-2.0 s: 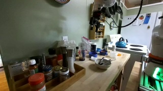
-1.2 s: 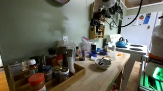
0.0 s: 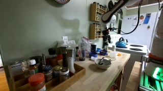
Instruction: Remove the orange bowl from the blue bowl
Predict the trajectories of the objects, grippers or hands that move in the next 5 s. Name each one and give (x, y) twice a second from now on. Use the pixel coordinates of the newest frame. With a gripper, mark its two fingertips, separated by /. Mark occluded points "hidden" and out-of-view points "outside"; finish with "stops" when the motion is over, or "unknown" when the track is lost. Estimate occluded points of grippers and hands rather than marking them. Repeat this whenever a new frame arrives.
gripper: (110, 43)/(107, 44) (108, 45)/(106, 44) (107, 46)/(105, 45) (104, 47)/(102, 46) (104, 49)/(102, 49) (105, 50)/(103, 50) stops

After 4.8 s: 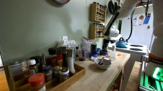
small orange bowl: (103, 52) (103, 52) (103, 52) (103, 50) (103, 50) (103, 52) (102, 53) (102, 53) (103, 51) (105, 47) (108, 47)
gripper: (104, 50)/(103, 51) (104, 52)/(104, 53) (104, 52)/(103, 52) (104, 51)/(103, 51) (104, 51)/(104, 51) (104, 52)/(103, 52) (104, 53)/(103, 53) (103, 52)/(103, 52) (104, 50)/(104, 50) (106, 46)/(106, 46) (110, 45)/(110, 45)

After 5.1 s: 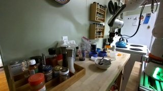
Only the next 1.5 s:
small orange bowl: (108, 47) (107, 47) (108, 49) (109, 51)
gripper: (109, 45)/(109, 45) (109, 46)/(109, 46) (111, 48)/(111, 48) (111, 50)/(111, 50)

